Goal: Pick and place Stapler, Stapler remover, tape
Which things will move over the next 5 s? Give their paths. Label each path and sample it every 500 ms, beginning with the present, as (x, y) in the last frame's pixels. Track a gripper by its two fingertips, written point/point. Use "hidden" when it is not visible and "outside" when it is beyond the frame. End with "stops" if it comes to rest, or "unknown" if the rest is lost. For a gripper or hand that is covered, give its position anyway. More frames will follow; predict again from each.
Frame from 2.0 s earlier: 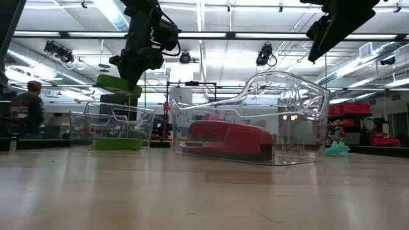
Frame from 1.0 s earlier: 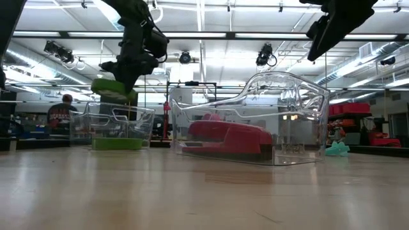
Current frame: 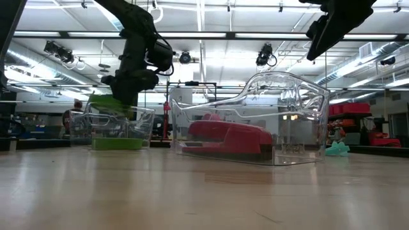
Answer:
green tape roll: (111, 106) (111, 132) stops
robot's left gripper: (118, 109)/(123, 109) (121, 111)/(132, 110) (123, 105)/(135, 102) (155, 88)/(165, 82) (164, 85)/(173, 78) stops
robot's right gripper: (319, 51)/(310, 59) (318, 51)/(310, 59) (318, 51)/(310, 59) (311, 54)/(306, 63) (319, 78)/(316, 81) (332, 93)/(326, 95) (334, 115)/(326, 114) (337, 131)/(326, 128) (343, 147)/(328, 142) (345, 151)/(331, 146) (346, 150)/(333, 146)

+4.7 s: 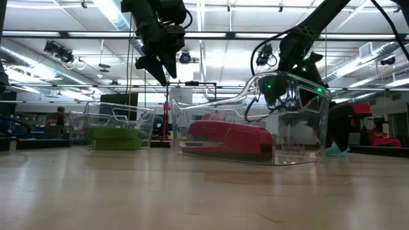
small teal stapler: (337, 149) (337, 149) (337, 150) (337, 149) (338, 137) (339, 113) (339, 88) (339, 67) (374, 22) hidden hidden
robot's right gripper: (346, 151)/(332, 146) (345, 150)/(334, 147) (343, 150)/(335, 148) (342, 149)/(336, 148) (346, 137)/(341, 136) (343, 111)/(340, 113) (344, 90)/(338, 94) (350, 61)/(338, 73) (387, 15)/(361, 37) outside outside

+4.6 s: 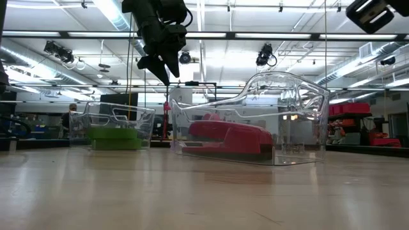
robot's left gripper: (167, 84)/(176, 77) (168, 84)/(177, 77) (168, 84)/(177, 77) (168, 84)/(177, 77) (168, 84)/(177, 76) (168, 84)/(177, 76) (182, 62)/(189, 52) (191, 19)/(194, 3) (182, 9)/outside (193, 3)/outside (204, 28)/(208, 11)
robot's right gripper: outside outside outside outside outside outside outside outside/(393, 31) (391, 15)/(371, 30) (348, 25)/(336, 37) (346, 25)/(334, 37)

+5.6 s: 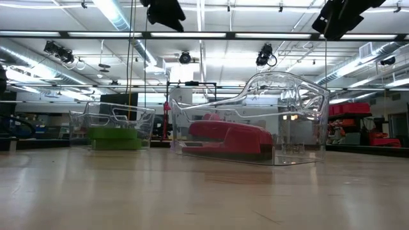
robot's left gripper: (182, 30)/(184, 19) (179, 34)/(180, 24) (179, 34)/(180, 24) (179, 34)/(180, 24) (178, 34)/(180, 24) (179, 37)/(180, 29) (182, 53)/(180, 51) (185, 91)/(178, 95) (180, 107)/(172, 112) (187, 104)/(179, 108) (193, 119)/(182, 121)
robot's right gripper: (342, 23)/(329, 38) (311, 26)/(303, 39) (296, 50)/(296, 60) (298, 77)/(302, 80) (295, 101)/(298, 102) (299, 100)/(305, 103) (290, 64)/(296, 73) (304, 27)/(305, 43) (317, 6)/(312, 26) outside/(308, 17) outside/(307, 15)

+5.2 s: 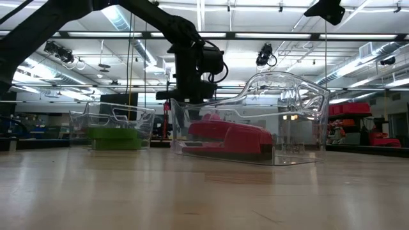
robot's left gripper: (193, 125)/(182, 127) (190, 134)/(179, 136) (188, 138)/(176, 140) (188, 141)/(176, 143) (185, 142)/(174, 144) (184, 145)/(172, 146) (181, 144)/(169, 145) (180, 144)/(171, 145) (176, 145)/(174, 145) (173, 143)/(170, 143) (176, 136)/(173, 137)

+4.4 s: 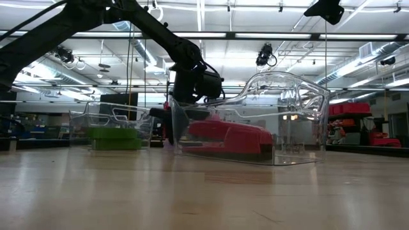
small pink staple remover: (170, 145) (171, 145) (171, 145) (171, 145) (171, 145) (171, 145) (169, 145) (172, 144) (186, 131) (212, 98) (233, 69)
robot's left gripper: (174, 143)/(171, 144) (174, 139)/(171, 139) (174, 136)/(171, 136) (172, 135)/(164, 136) (167, 140)/(160, 141) (167, 140)/(164, 141) (166, 141)/(165, 141) (165, 141)/(165, 141) (178, 129)/(178, 129) (208, 92)/(208, 92) (229, 65)/(229, 65)
robot's right gripper: outside/(306, 15) outside/(306, 15) outside/(305, 15) outside/(305, 15) outside/(305, 15) outside/(305, 15) outside/(305, 15) outside/(305, 14) outside/(305, 14) outside/(296, 8) outside

